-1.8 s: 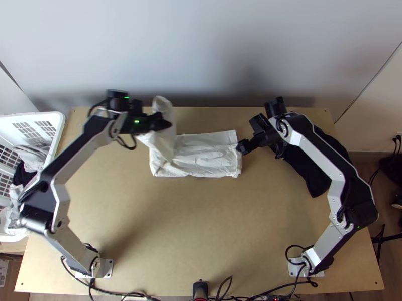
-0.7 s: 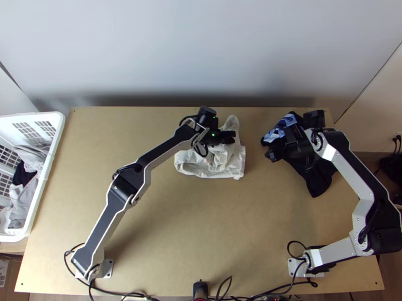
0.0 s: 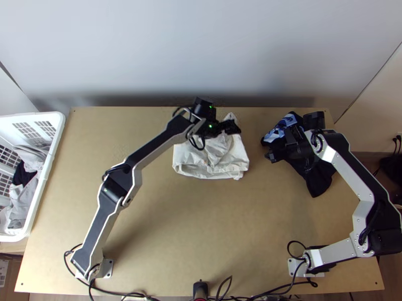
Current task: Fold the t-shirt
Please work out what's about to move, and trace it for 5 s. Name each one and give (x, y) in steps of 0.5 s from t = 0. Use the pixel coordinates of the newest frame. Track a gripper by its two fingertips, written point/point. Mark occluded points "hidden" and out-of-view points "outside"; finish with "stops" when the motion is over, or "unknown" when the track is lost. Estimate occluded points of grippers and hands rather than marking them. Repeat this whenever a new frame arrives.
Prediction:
white t-shirt: (212, 154) (211, 153) (211, 153) (210, 152) (210, 153) (210, 155) (210, 155) (210, 155) (210, 155) (208, 155) (204, 155)
robot's left gripper: (228, 138)/(243, 134) (218, 120)/(233, 112) (224, 122)/(233, 118) (205, 123)/(221, 119) (176, 136)/(192, 135) (173, 138)/(189, 137) stops
robot's right gripper: (262, 156)/(280, 150) (257, 158)/(274, 152) (256, 157)/(273, 151) (238, 146)/(254, 137) (217, 157)/(232, 147) (226, 187)/(240, 178) (236, 162)/(252, 157) (243, 141)/(254, 145) (241, 144)/(250, 150) (230, 151)/(240, 156) (215, 154)/(226, 156)

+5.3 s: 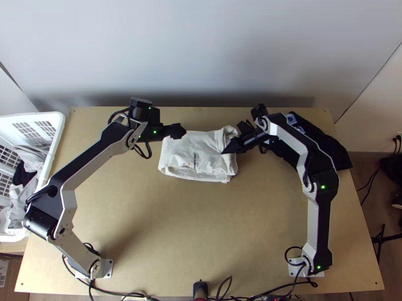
white t-shirt: (199, 156) (203, 150) (203, 144) (204, 145) (209, 156) (209, 160) (207, 160) stops
robot's left gripper: (171, 135)/(188, 134) (171, 134)/(188, 133) (171, 134)/(188, 132) (169, 134)/(187, 132) (169, 133)/(186, 131) (173, 135)/(190, 134) (188, 155)/(205, 157) (193, 162)/(209, 165) (193, 161)/(209, 164) stops
robot's right gripper: (221, 154)/(223, 154) (222, 147)/(224, 146) (213, 138)/(215, 136) (213, 140)/(215, 139) (231, 156)/(233, 155) (228, 169)/(230, 168) (224, 168)/(226, 167) (227, 161)/(238, 159) (238, 170)/(250, 168) (229, 163)/(240, 163) (212, 165)/(222, 163)

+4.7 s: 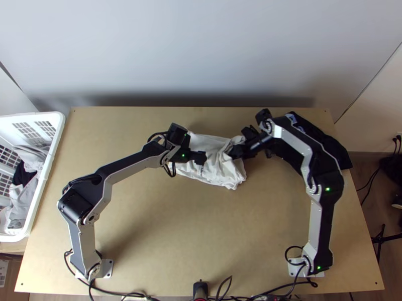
white t-shirt: (207, 160) (204, 161) (211, 151) (220, 146) (229, 140) (229, 146) (231, 136) (261, 123) (287, 119) (301, 131) (308, 145)
robot's left gripper: (192, 159)/(209, 162) (191, 158)/(207, 161) (188, 156)/(205, 158) (187, 156)/(204, 158) (186, 157)/(203, 158) (195, 140)/(208, 132) (185, 135)/(194, 123) (180, 139)/(189, 127) (178, 138)/(187, 126) stops
robot's right gripper: (222, 162)/(233, 162) (213, 165)/(216, 165) (218, 149)/(221, 149) (227, 137)/(230, 136) (232, 136)/(235, 135) (231, 145)/(234, 145) (231, 133)/(233, 132) (262, 110)/(264, 110) (290, 111)/(292, 112) (310, 125)/(311, 127) (324, 146)/(331, 154)

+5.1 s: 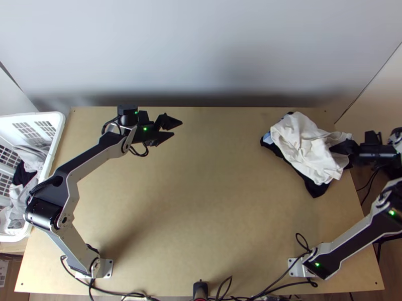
robot's left gripper: (175, 136)/(185, 124) (175, 137)/(184, 125) (171, 136)/(181, 124) (167, 135)/(176, 123) (169, 135)/(178, 123) (164, 133)/(173, 121) (162, 134)/(171, 122) (167, 133)/(176, 122) (162, 134)/(171, 122) stops
robot's right gripper: (327, 148)/(337, 156) (330, 129)/(350, 131) (282, 125)/(296, 129) (316, 156)/(333, 165) (331, 135)/(352, 140) (315, 123)/(332, 127) (342, 142)/(361, 152) (330, 141)/(351, 141) (310, 170)/(328, 171) (315, 164)/(335, 163) (297, 131)/(318, 124)

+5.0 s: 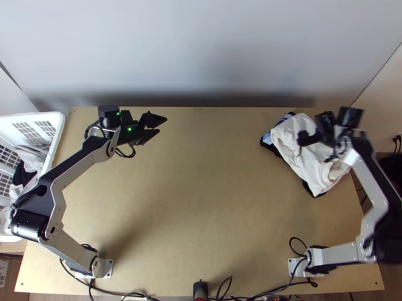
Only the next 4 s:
robot's left gripper: (161, 132)/(169, 120) (157, 133)/(165, 121) (157, 135)/(166, 124) (145, 129)/(155, 118) (92, 129)/(106, 120) (61, 169)/(80, 164) (64, 187)/(86, 183) (69, 186)/(91, 182) (70, 188)/(92, 184)
robot's right gripper: (297, 131)/(318, 124) (288, 141)/(308, 134) (313, 154)/(336, 150) (325, 143)/(351, 141) (322, 128)/(352, 123) (333, 144)/(369, 143) (318, 173)/(350, 173) (305, 182)/(332, 183) (303, 184)/(329, 185)

